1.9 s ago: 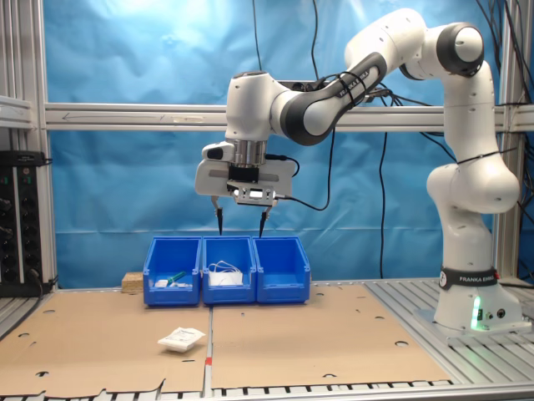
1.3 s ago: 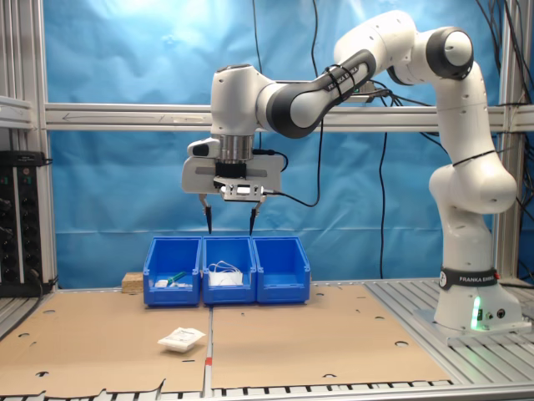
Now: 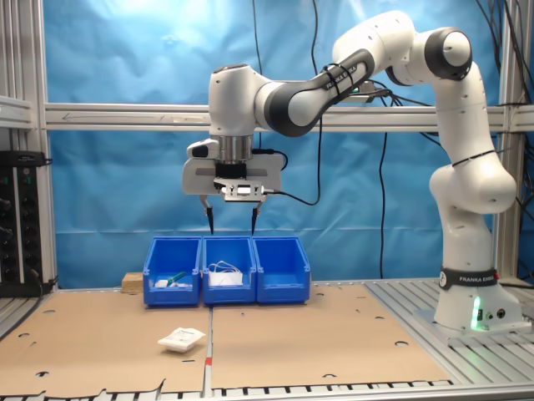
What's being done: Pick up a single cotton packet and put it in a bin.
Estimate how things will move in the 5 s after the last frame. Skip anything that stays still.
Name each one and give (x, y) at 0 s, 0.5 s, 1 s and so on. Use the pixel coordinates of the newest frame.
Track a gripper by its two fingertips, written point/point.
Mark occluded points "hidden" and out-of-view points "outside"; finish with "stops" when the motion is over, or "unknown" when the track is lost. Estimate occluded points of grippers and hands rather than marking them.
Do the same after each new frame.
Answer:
gripper: (213, 233)/(251, 233) (213, 233)/(251, 233) (193, 240)/(231, 241) (170, 252)/(208, 254) (158, 267)/(195, 268) (160, 282)/(196, 283) (161, 294)/(197, 294) (158, 306)/(194, 306) (159, 317)/(195, 318) (156, 322)/(191, 323) (154, 321)/(189, 323)

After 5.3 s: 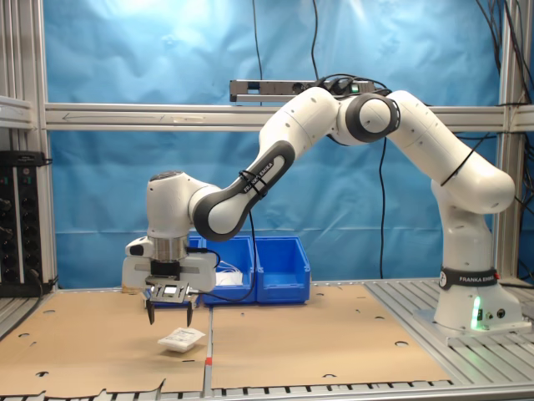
gripper: (155, 321)/(189, 324) (164, 329)/(198, 331) (170, 335)/(204, 336) (173, 337)/(207, 338) (173, 337)/(207, 338) (173, 337)/(207, 338) (173, 337)/(207, 338) (173, 337)/(207, 338) (173, 337)/(207, 338) (178, 337)/(201, 338) (187, 337)/(192, 338)

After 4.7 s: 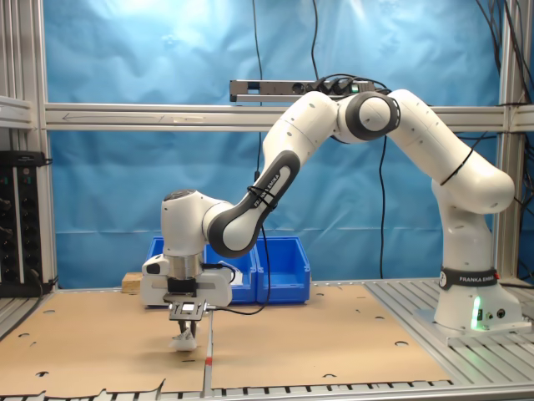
white cotton packet: (185, 338) (185, 338) (185, 329) (190, 284) (211, 263) (227, 249) (236, 240) (243, 231) (255, 233) (263, 232) (270, 232)
gripper: (183, 337)/(196, 338) (187, 337)/(192, 338) (187, 328)/(192, 328) (192, 284)/(197, 285) (212, 259)/(217, 260) (229, 251)/(233, 251) (236, 239)/(240, 240) (245, 232)/(249, 232) (257, 233)/(261, 234) (263, 231)/(266, 232) (271, 231)/(274, 231)

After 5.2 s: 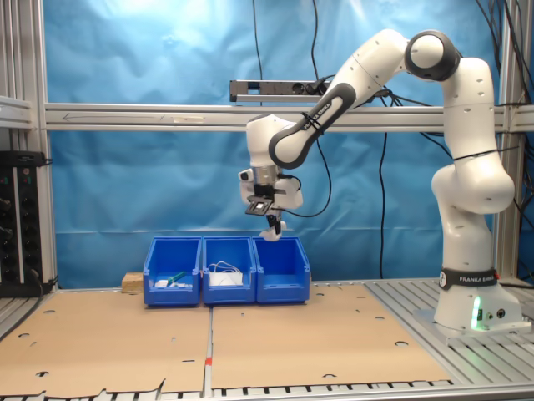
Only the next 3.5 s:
white cotton packet: (273, 231) (279, 234) (281, 235) (281, 235) (282, 248) (284, 271) (285, 280) (285, 280)
gripper: (275, 232)/(278, 232) (281, 235)/(284, 235) (282, 235)/(286, 236) (282, 235)/(286, 235) (283, 235)/(286, 235) (276, 234)/(293, 236) stops

